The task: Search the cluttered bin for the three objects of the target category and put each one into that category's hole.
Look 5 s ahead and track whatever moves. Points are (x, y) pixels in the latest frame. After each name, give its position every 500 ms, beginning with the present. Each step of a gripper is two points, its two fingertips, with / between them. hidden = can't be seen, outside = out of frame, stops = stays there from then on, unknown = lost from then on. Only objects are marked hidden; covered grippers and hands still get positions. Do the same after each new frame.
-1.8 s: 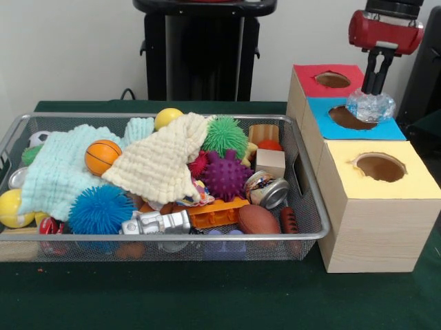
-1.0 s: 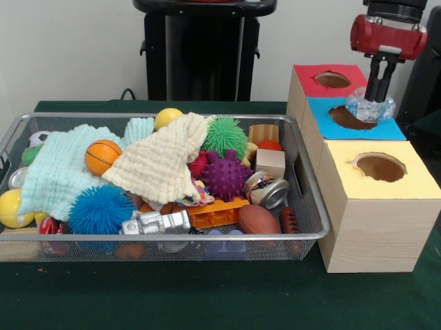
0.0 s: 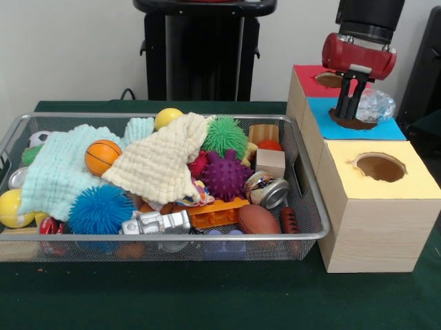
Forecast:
gripper: (343, 117)/(343, 117) (351, 107)/(351, 107) (364, 79)/(364, 79) (377, 78)/(377, 78) (388, 85)/(388, 85) (390, 92)/(390, 92) (394, 97)/(394, 97) (385, 101)/(385, 101) (387, 100)/(387, 100) (384, 99)/(384, 99) (385, 95)/(385, 95)

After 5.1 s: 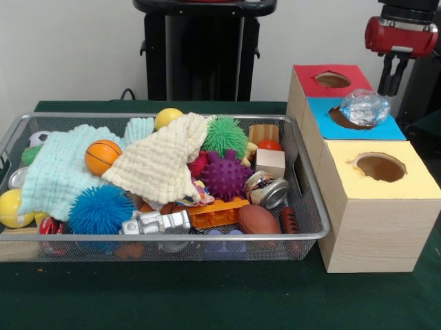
gripper: (385, 95)/(385, 95) (379, 96)/(379, 96) (367, 103)/(367, 103) (364, 105)/(364, 105) (374, 91)/(374, 91) (365, 77)/(365, 77) (277, 66)/(277, 66) (217, 54)/(217, 54) (195, 54)/(195, 54) (189, 67)/(156, 58) (192, 93)/(160, 84)

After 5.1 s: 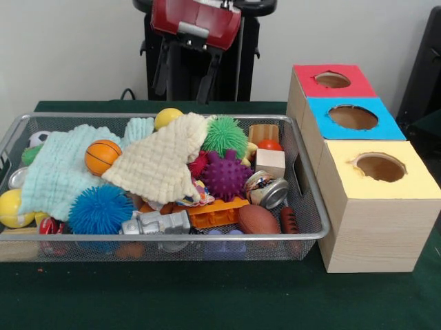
cream cloth: (163, 159) (163, 159) (163, 159) (160, 157) (154, 151) (152, 147) (157, 147) (200, 150) (231, 152) (238, 151) (238, 151)
crumpled multicolored paper: (153, 192) (153, 192) (153, 192) (151, 189) (145, 179) (143, 171) (153, 170) (218, 162) (275, 160) (300, 161) (299, 163)
gripper: (193, 101)/(160, 92) (200, 138)/(171, 131) (187, 149)/(159, 143) (171, 153)/(145, 147) (149, 157)/(125, 151) (135, 160)/(134, 159) (145, 159)/(145, 159) (201, 151)/(201, 151) (263, 147)/(263, 147) (293, 142)/(270, 146) (297, 123)/(273, 125)

